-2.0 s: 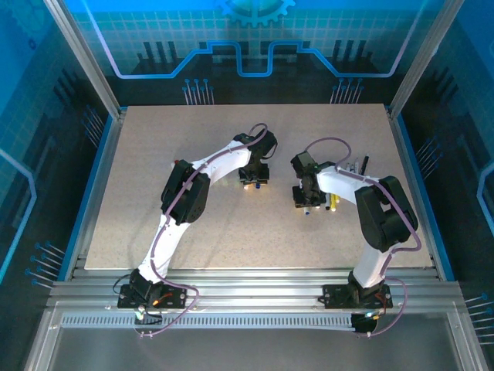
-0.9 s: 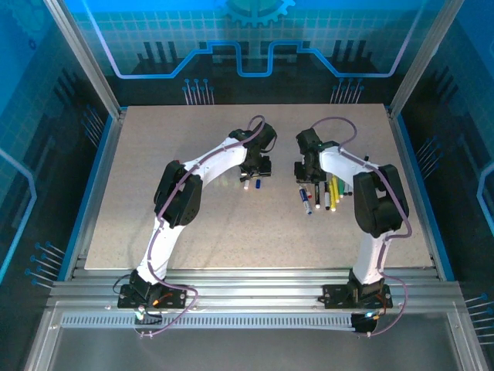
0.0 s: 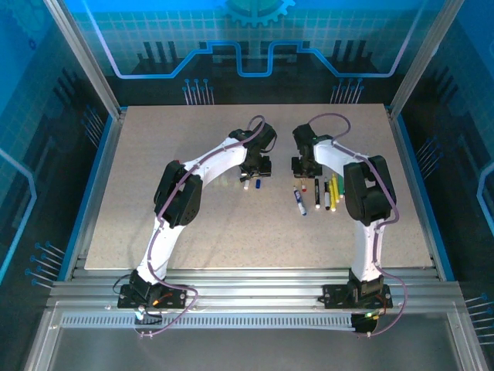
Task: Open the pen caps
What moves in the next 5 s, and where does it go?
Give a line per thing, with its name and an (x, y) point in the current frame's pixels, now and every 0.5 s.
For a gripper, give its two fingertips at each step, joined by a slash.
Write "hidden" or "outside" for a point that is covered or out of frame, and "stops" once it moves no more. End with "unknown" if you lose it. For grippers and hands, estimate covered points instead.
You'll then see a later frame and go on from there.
red and white marker: (302, 175) (302, 175) (303, 175) (293, 182) (287, 182) (283, 182) (279, 182) (279, 183) (278, 184) (276, 187) (282, 204)
red marker cap: hidden hidden (301, 157) (290, 163) (284, 164) (279, 165) (276, 165) (275, 166) (275, 166) hidden hidden
robot's left gripper: (256, 176)/(264, 175) (256, 176)/(264, 176) (261, 167)/(272, 165) (268, 164)/(281, 159) (270, 164)/(283, 158) (275, 165)/(282, 162) (278, 165)/(281, 164) (278, 165)/(281, 164) (277, 165)/(280, 164) (274, 165)/(277, 164) (259, 138)/(262, 136)
robot's right gripper: (300, 176)/(305, 176) (303, 176)/(303, 176) (303, 175)/(303, 175) (293, 181)/(293, 181) (287, 182)/(288, 182) (280, 180)/(281, 180) (277, 181)/(281, 181) (274, 185)/(276, 185) (273, 185)/(275, 185) (271, 186)/(273, 186) (281, 241)/(283, 241)

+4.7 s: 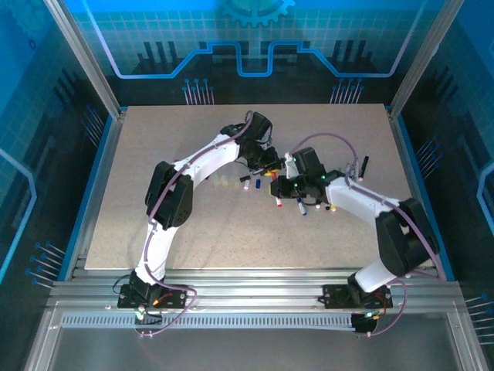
red and white marker: (276, 188) (285, 214) (289, 212) (288, 196) (290, 200) (291, 200) stops
robot's left gripper: (273, 170)/(276, 169) (261, 142)/(264, 140) (267, 165)/(270, 164) (264, 176)/(267, 175) (262, 183)/(265, 183) (261, 187)/(265, 187) (261, 186)/(266, 186) (260, 184)/(266, 185) (250, 165)/(261, 166) (212, 157)/(239, 169) (163, 166)/(193, 166)
robot's right gripper: (271, 192)/(273, 192) (284, 236)/(286, 236) (289, 209)/(292, 209) (286, 201)/(289, 201) (289, 205)/(292, 205) (288, 203)/(294, 202) (288, 203)/(296, 202) (289, 203)/(296, 202) (291, 185)/(306, 183) (302, 182)/(332, 178) (307, 177)/(337, 174)

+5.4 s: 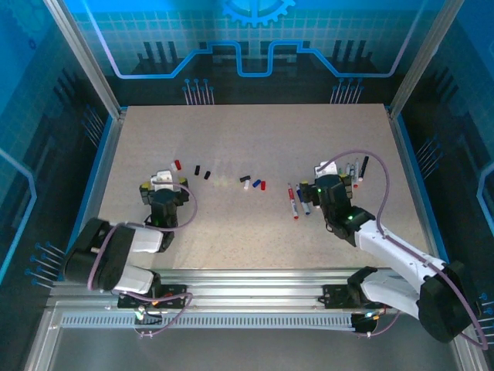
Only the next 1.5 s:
robot's left gripper: (149, 182)/(177, 178) (157, 176)/(184, 175) (159, 175)/(186, 174) (155, 173)/(182, 171)
robot's right gripper: (309, 182)/(338, 177) (324, 177)/(353, 176) (324, 176)/(351, 174) (321, 171)/(348, 169)

